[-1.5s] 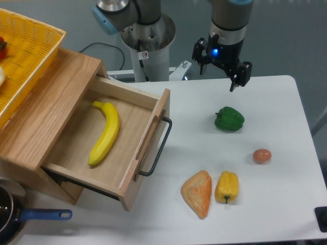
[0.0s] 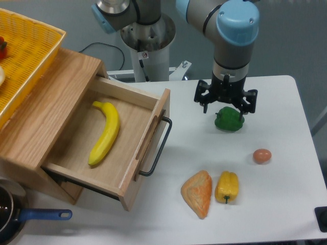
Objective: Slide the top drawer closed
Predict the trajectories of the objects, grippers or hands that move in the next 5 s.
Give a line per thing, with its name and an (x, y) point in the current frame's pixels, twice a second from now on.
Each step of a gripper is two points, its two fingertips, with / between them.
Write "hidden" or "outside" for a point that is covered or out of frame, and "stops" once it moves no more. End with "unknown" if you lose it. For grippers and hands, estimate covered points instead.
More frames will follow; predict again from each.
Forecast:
wooden top drawer with black handle: (111, 139) (111, 139) (111, 139) (111, 139) (109, 138) (105, 136) (95, 133) (86, 130) (79, 127) (73, 125) (67, 123)
yellow banana: (108, 133) (108, 133) (108, 133) (108, 133) (106, 133) (102, 131) (93, 128) (84, 125) (78, 123) (73, 121) (67, 119)
gripper: (239, 118)/(207, 112) (230, 124)/(198, 121) (218, 130)/(185, 128) (207, 135)/(174, 133) (205, 135)/(172, 134) (199, 136)/(166, 134) (188, 137)/(155, 135) (178, 137)/(146, 134) (169, 136)/(137, 133) (165, 135)/(133, 132) (159, 135)/(127, 132)

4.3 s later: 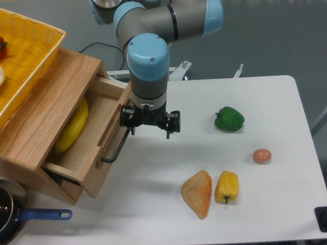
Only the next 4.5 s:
wooden top drawer with black handle: (75, 126) (71, 124) (63, 121) (55, 119) (48, 116) (41, 114) (39, 113) stops
yellow banana: (75, 121) (71, 120) (63, 117) hidden hidden hidden hidden hidden hidden hidden
gripper: (167, 136)/(135, 132) (162, 136)/(130, 132) (154, 135)/(122, 132) (145, 133)/(113, 129) (137, 132)/(105, 127) (129, 131)/(97, 126) (125, 130)/(93, 125) (145, 129)/(113, 124) (192, 121)/(162, 110) (244, 106)/(217, 90)

